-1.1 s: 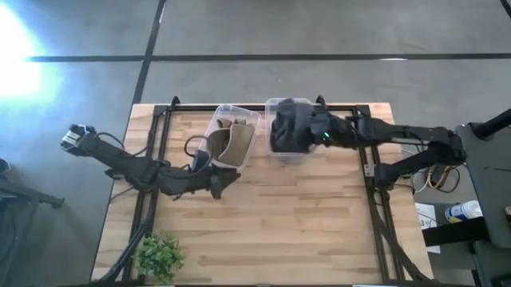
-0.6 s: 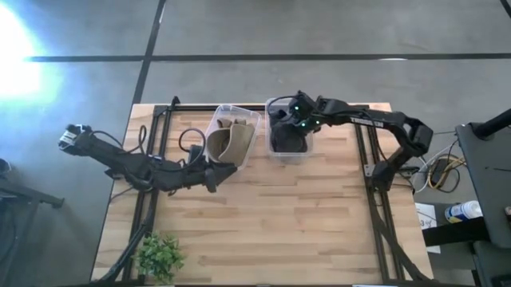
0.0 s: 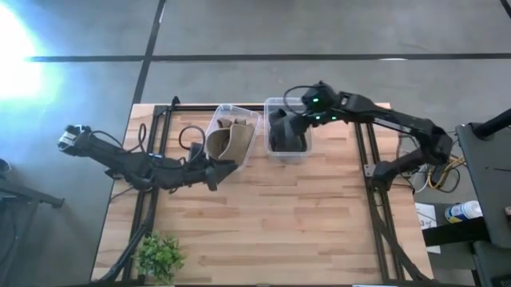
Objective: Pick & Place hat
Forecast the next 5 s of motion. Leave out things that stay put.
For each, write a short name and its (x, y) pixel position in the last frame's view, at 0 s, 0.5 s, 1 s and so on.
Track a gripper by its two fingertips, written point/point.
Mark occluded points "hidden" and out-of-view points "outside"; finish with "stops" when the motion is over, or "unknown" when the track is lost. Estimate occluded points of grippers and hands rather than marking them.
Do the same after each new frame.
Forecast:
robot's left gripper: (234, 160)/(236, 164) (231, 155)/(230, 162) (205, 141)/(206, 148) (207, 161)/(204, 168) (201, 164)/(198, 171) (205, 169)/(203, 176) stops
robot's right gripper: (292, 124)/(297, 121) (321, 126)/(324, 119) (353, 129)/(356, 122) (341, 160)/(340, 152) (335, 168)/(334, 161) (328, 176)/(328, 170) (328, 178)/(328, 171) (328, 178)/(328, 171) (328, 178)/(328, 171) (324, 175)/(324, 168) (326, 181)/(323, 172)

